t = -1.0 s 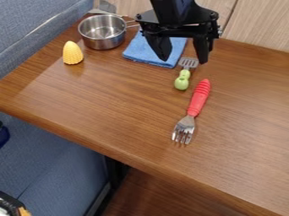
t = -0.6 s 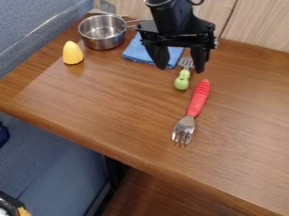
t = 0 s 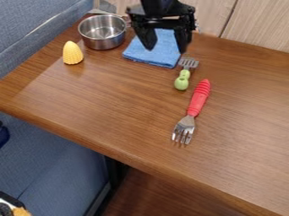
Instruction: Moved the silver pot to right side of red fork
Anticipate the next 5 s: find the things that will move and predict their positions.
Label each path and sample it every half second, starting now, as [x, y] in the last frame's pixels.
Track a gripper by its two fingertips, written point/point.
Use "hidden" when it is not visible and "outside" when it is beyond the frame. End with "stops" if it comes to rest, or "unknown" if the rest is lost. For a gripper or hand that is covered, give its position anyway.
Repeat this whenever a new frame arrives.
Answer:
silver pot: [103, 32] [103, 32] [103, 32] [103, 32] [103, 32] [99, 32] [98, 26] [123, 5] [165, 14] [193, 43] [222, 72]
black robot gripper: [150, 50]/[182, 53] [141, 28]/[168, 35] [119, 28]/[143, 37] [102, 31]/[123, 40] [105, 39]/[120, 51] [113, 42]/[117, 46] [113, 36]/[117, 40] [140, 13]/[145, 16] [186, 25]/[191, 30] [212, 58]/[217, 63] [238, 92]/[244, 97]

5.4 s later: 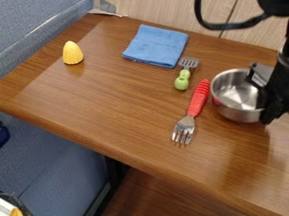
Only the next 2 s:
black robot gripper: [259, 118]/[265, 124] [255, 120]/[265, 131] [247, 119]/[268, 139] [250, 114]/[278, 141] [262, 81]/[287, 106]

